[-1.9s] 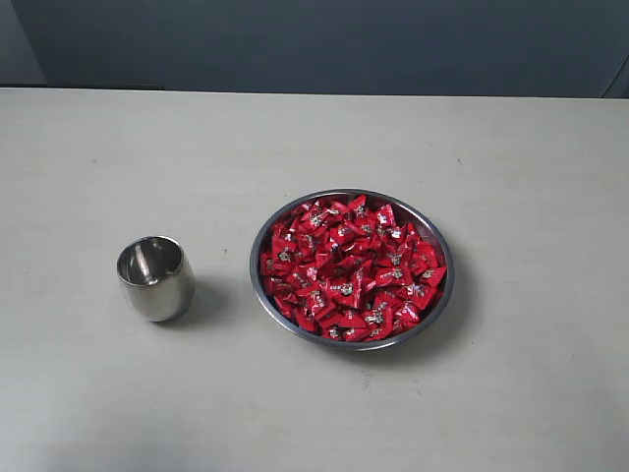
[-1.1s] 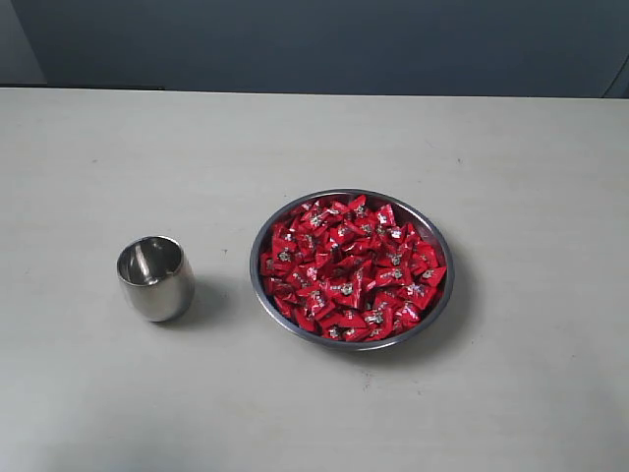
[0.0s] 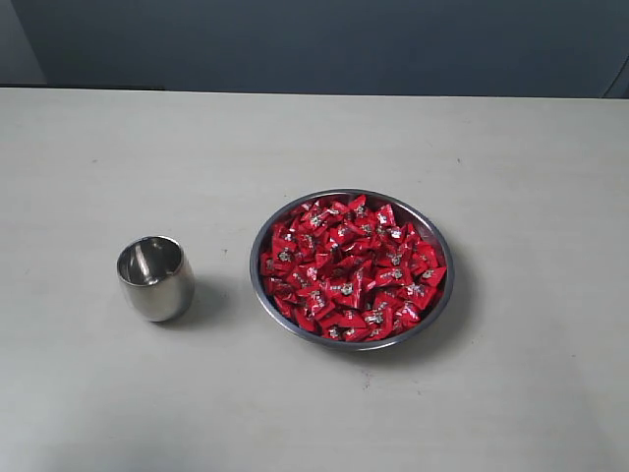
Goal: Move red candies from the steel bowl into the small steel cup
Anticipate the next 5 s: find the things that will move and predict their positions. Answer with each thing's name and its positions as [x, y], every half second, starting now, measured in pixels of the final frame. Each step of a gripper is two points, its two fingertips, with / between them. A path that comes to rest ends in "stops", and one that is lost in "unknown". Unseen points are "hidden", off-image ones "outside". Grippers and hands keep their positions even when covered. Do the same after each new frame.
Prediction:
robot's right gripper: outside outside outside [570, 85]/[570, 85] [416, 199]/[416, 199] [375, 201]/[375, 201] [349, 239]/[378, 229] [345, 239]/[369, 241] [353, 218]/[378, 225] [364, 227]/[388, 237] [355, 231]/[378, 243]

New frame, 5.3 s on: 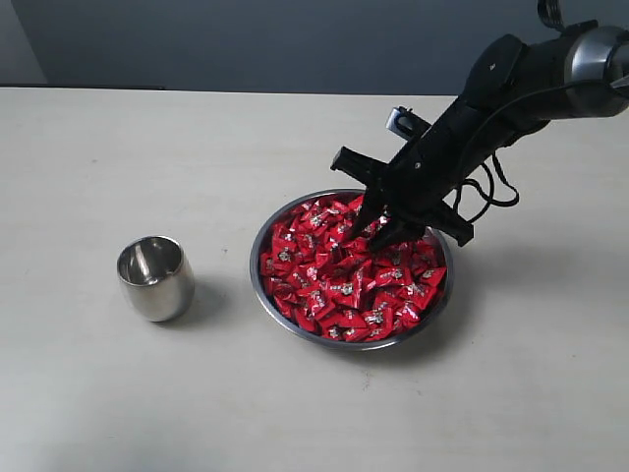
red wrapped candy: [365, 232] [365, 232] [365, 232] [365, 232] [365, 232] [363, 237] [358, 239] [351, 236] [337, 210] [322, 203] [287, 191]
robot's right gripper: [350, 236]/[372, 248] [358, 241]/[382, 252] [360, 234]/[383, 244] [359, 231]/[382, 242] [359, 231]/[381, 242] [347, 241]/[369, 252] [344, 239]/[365, 250] [353, 245]/[355, 246] [356, 201]/[357, 201] [337, 211]/[338, 211] [299, 182]/[300, 181]

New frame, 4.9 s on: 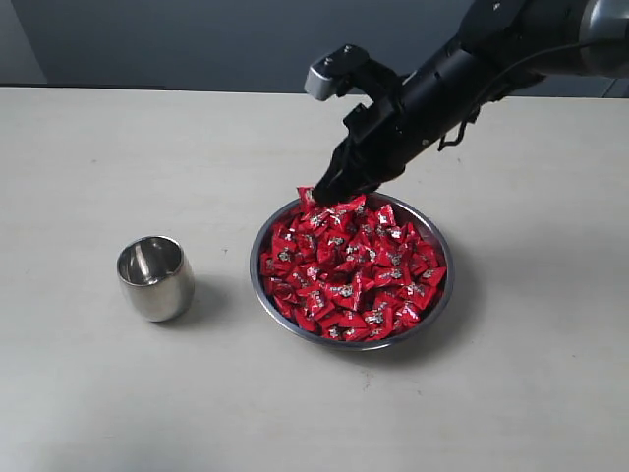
red wrapped candy: [311, 198] [203, 193] [146, 216] hidden hidden hidden [152, 265] stops
robot's right gripper: [315, 197]/[316, 197] [206, 208]/[206, 207] [150, 236]/[151, 236] [142, 248]/[143, 247] [145, 248]/[147, 246] [143, 263]/[159, 246] [153, 241]/[153, 241] [305, 160]/[306, 160] [388, 234]/[388, 234] [412, 225]/[412, 225] [396, 243]/[397, 242]

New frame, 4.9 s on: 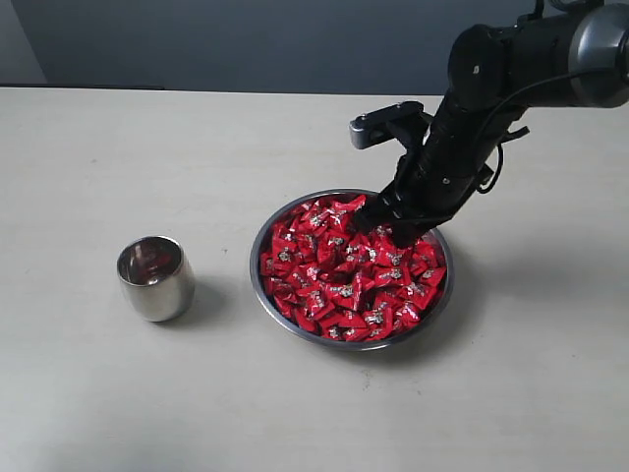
red wrapped candy: [392, 256] [392, 256] [392, 256] [393, 257] [394, 262] [394, 264] hidden hidden hidden hidden [237, 179]
robot's right gripper: [400, 243]/[400, 243] [378, 248]/[404, 237] [375, 259]/[401, 249] [384, 253]/[409, 241] [382, 270]/[407, 259] [382, 276]/[408, 265] [394, 268]/[395, 268] [394, 258]/[395, 258] [372, 201]/[373, 201] [333, 198]/[334, 198] [255, 196]/[255, 196]

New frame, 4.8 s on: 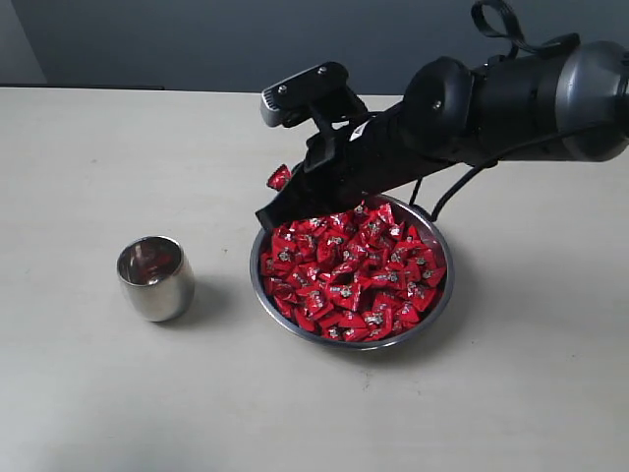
red wrapped candy: [280, 179] [172, 178] [134, 216] [127, 231] [127, 230] [133, 240] [156, 276] stops
robot's right gripper: [288, 201]/[288, 201] [179, 194]/[180, 193] [133, 259]/[134, 259] [140, 251]/[141, 251] [141, 247]/[141, 246] [142, 252]/[142, 252] [130, 262]/[153, 243] [142, 242]/[142, 241] [320, 171]/[320, 171] [379, 269]/[379, 269] [391, 229]/[391, 228]

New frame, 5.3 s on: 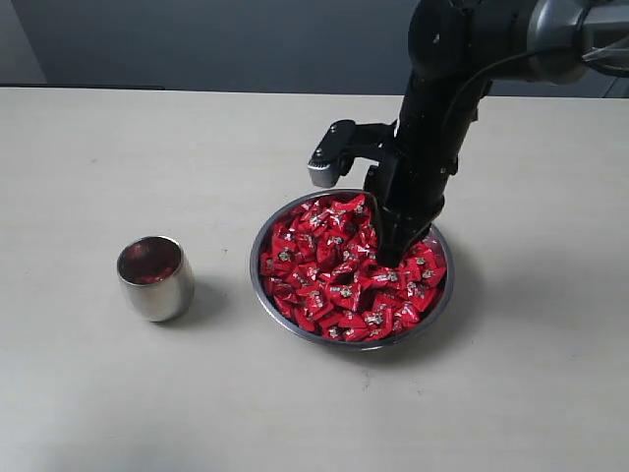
robot's right gripper: [386, 266]/[386, 266] [397, 277]/[397, 277] [392, 272]/[392, 272] [381, 282]/[381, 282] [383, 285]/[383, 284] [384, 288]/[385, 259] [385, 291]/[386, 261] [381, 294]/[382, 265] [384, 298]/[384, 269] [384, 300]/[384, 275] [384, 294]/[384, 280]

